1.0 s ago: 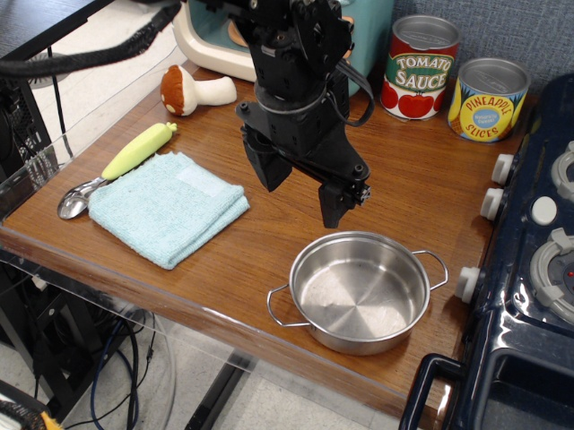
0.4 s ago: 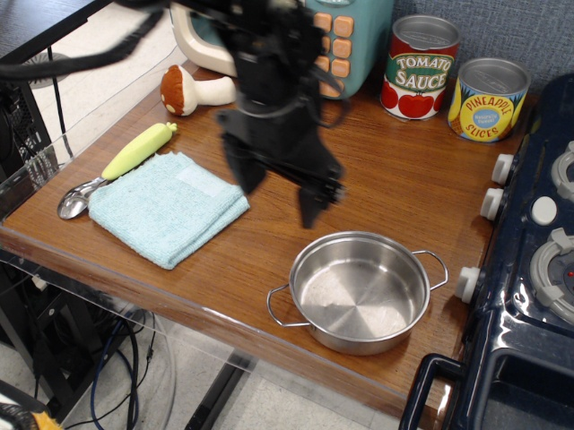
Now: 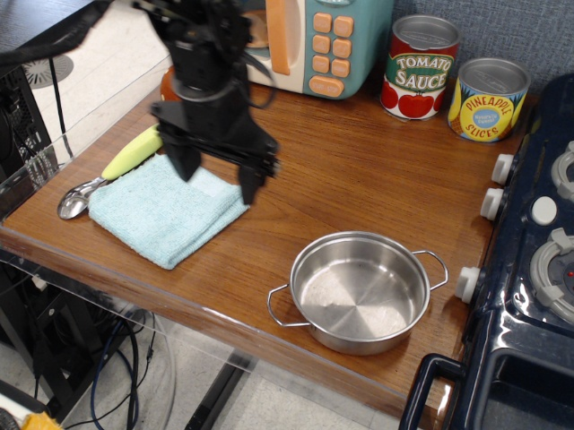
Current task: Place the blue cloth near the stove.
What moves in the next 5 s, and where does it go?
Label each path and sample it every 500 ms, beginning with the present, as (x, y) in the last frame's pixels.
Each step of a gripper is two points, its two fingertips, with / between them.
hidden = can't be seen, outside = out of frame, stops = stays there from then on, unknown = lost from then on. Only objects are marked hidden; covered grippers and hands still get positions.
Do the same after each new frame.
light blue cloth: (168, 208) (168, 208) (168, 206) (184, 205) (259, 208) (329, 197) (396, 176) (418, 175) (423, 178) stops
steel pot: (359, 292) (359, 292) (359, 292) (359, 292) (359, 292) (363, 294) (370, 297) stops
black robot gripper: (186, 180)/(248, 203) (151, 188)/(212, 206) (149, 194)/(206, 208) (166, 196)/(222, 208) (241, 196)/(298, 211) (311, 185)/(368, 201) (377, 168)/(434, 183) (401, 165)/(460, 181) (407, 169)/(466, 185) (406, 157)/(468, 173) (405, 145)/(469, 161)

